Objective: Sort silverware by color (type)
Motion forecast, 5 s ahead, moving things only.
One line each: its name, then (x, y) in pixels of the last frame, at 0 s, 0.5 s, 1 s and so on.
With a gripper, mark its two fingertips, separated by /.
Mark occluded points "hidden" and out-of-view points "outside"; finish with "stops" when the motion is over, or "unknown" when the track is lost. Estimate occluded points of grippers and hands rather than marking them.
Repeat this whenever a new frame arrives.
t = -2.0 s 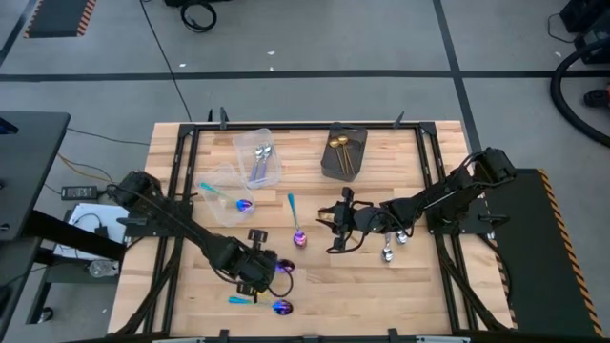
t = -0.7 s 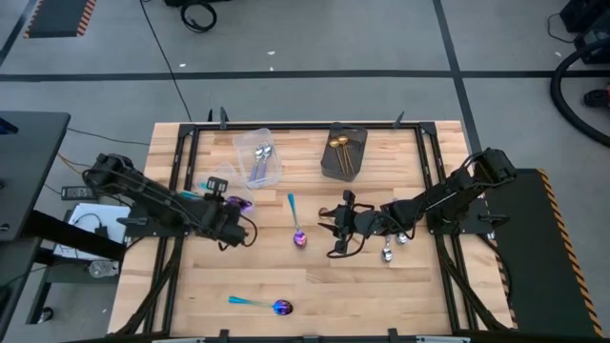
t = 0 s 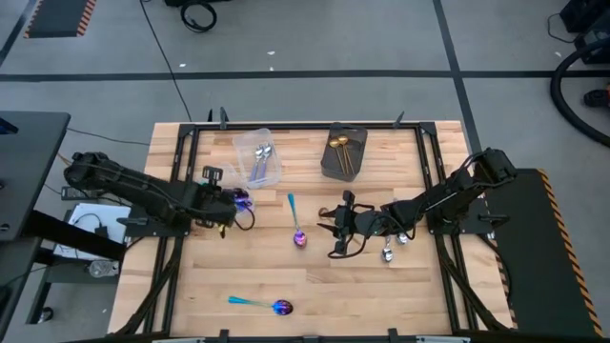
iridescent spoon with teal handle: (216, 191) (222, 192) (226, 195) stops
robot's left gripper: (219, 191)/(219, 192) (223, 189)/(222, 190) (229, 191)/(228, 192) (230, 194)/(229, 195) (229, 189)/(227, 196) (235, 188)/(234, 196) (251, 205)/(250, 214) (265, 237)/(263, 246) (273, 267)/(271, 277) (272, 282)/(269, 292) (267, 295)/(266, 305)

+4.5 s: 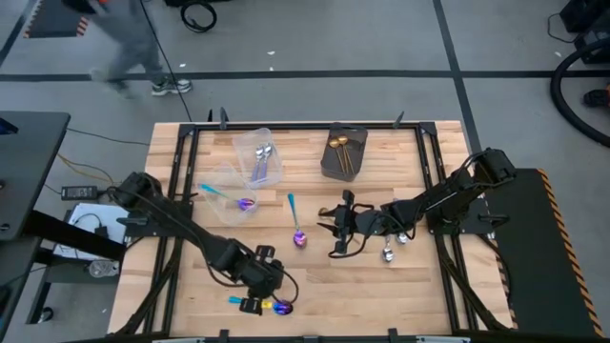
iridescent spoon with teal handle: (263, 304) (263, 304) (263, 304) (264, 304) (265, 304) (266, 301) (258, 284) (254, 272) (254, 238) (243, 217) (236, 206)
robot's left gripper: (272, 282)/(269, 292) (267, 295)/(266, 305) (262, 297)/(262, 307) (261, 296)/(261, 306) (264, 296)/(264, 305) (264, 300)/(264, 301) (257, 285)/(257, 286) (253, 270)/(253, 271) (253, 237)/(253, 238) (244, 215)/(244, 216) (231, 204)/(231, 205)

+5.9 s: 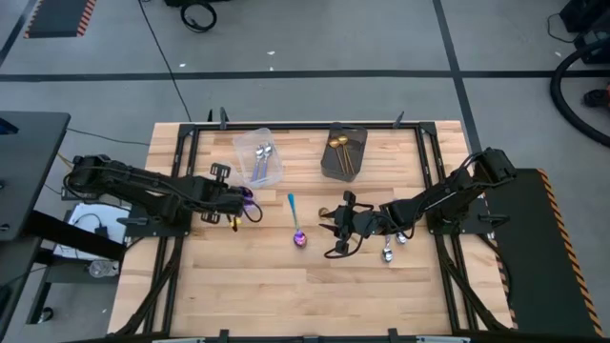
robot's left gripper: (225, 188)/(224, 189) (228, 188)/(228, 188) (229, 190)/(228, 191) (229, 185)/(227, 192) (256, 174)/(256, 182) (279, 182)/(280, 191) (285, 219)/(284, 228) (287, 241)/(285, 250) stops
robot's right gripper: (320, 225)/(321, 217) (320, 225)/(321, 217) (319, 225)/(321, 217) (319, 225)/(321, 217) (323, 225)/(325, 217) (330, 224)/(332, 215) (332, 223)/(335, 214) (334, 225)/(337, 216) (336, 224)/(337, 219) (335, 223)/(335, 223) (331, 221)/(331, 220)

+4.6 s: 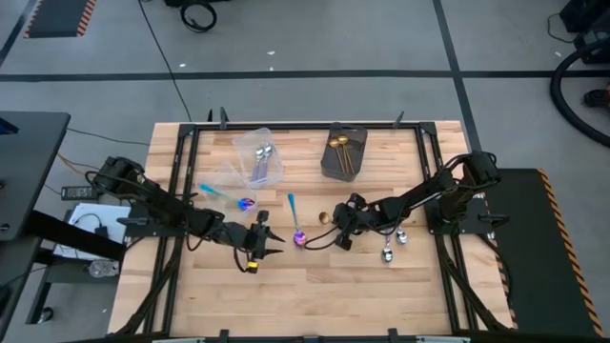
small gold spoon: (336, 222) (334, 220) (328, 206) hidden hidden (341, 149) (341, 151) stops
robot's right gripper: (334, 223)/(334, 223) (331, 221)/(331, 220) (324, 210)/(325, 209) (320, 183)/(320, 182) (327, 153)/(327, 153) (337, 139)/(338, 138) (339, 134)/(340, 133) (336, 138)/(336, 137) (343, 146)/(344, 146) (341, 148)/(344, 147) (337, 144)/(344, 141)

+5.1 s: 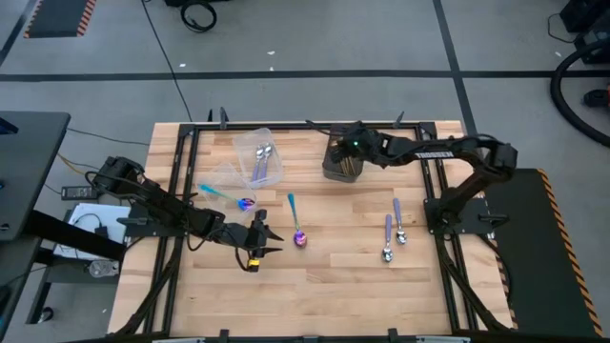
robot's left gripper: (283, 241)/(282, 250) (284, 227)/(284, 236) (287, 224)/(285, 233) (291, 224)/(287, 231) (296, 219)/(291, 226) (301, 218)/(295, 224) (299, 222)/(292, 226) (290, 225)/(289, 225) (292, 227)/(291, 227) (290, 226)/(289, 226) (286, 219)/(286, 219)
robot's right gripper: (337, 142)/(343, 140) (322, 178)/(326, 172) (327, 212)/(331, 205) (332, 217)/(335, 210) (333, 227)/(335, 220) stops

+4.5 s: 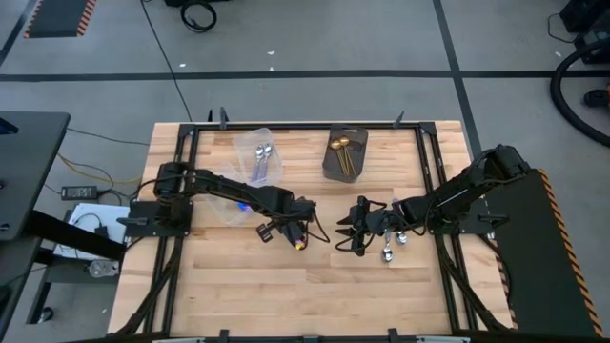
iridescent spoon with teal handle: (291, 222) hidden hidden hidden hidden (219, 198) (223, 197) stops
robot's left gripper: (290, 226)/(289, 226) (286, 219)/(286, 219) (272, 217)/(272, 217) (259, 206)/(259, 206) (238, 196)/(238, 196) (226, 194)/(226, 194) (227, 195)/(227, 195) (230, 196)/(230, 196) (233, 183)/(232, 191) (258, 188)/(259, 197) (272, 210)/(272, 219)

